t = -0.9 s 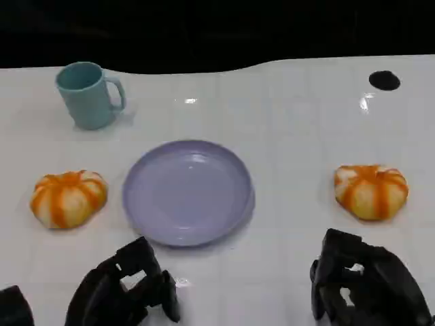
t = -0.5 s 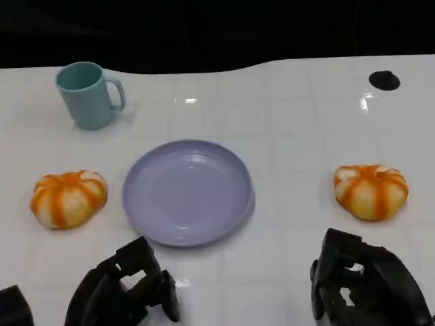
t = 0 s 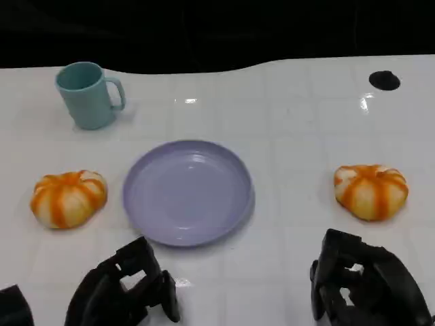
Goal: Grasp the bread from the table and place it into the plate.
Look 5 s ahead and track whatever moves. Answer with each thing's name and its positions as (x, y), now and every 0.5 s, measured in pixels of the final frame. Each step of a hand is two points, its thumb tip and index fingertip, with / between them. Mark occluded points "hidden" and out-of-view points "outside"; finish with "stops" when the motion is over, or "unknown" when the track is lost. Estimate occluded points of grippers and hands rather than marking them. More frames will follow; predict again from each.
orange-striped bread roll: (371, 192) (371, 192) (371, 192) (371, 192) (371, 192) (371, 192) (371, 192) (371, 192) (370, 189) (369, 186) (360, 183)
right robot hand: (314, 267)/(317, 318) (321, 258)/(314, 264) (328, 249)/(311, 211) (328, 247)/(317, 179) (353, 238)/(331, 166) (356, 240)/(326, 175) (364, 231)/(336, 169) (368, 225)/(345, 165) (368, 221)/(352, 165) (363, 215)/(352, 169) (353, 212)/(345, 175)

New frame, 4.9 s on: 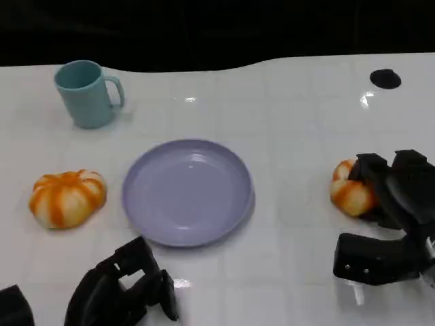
orange-striped bread roll: (364, 187) (342, 170) (280, 167) (226, 168) (211, 183) (190, 197) (185, 209) stops
right robot hand: (356, 215)/(349, 179) (338, 200)/(328, 162) (283, 199)/(268, 161) (235, 202)/(216, 163) (220, 215)/(199, 177) (198, 209)/(179, 150) (207, 206)/(193, 138) (228, 215)/(211, 172) (261, 228)/(243, 214) (298, 266)/(281, 264) (321, 279)/(308, 279)

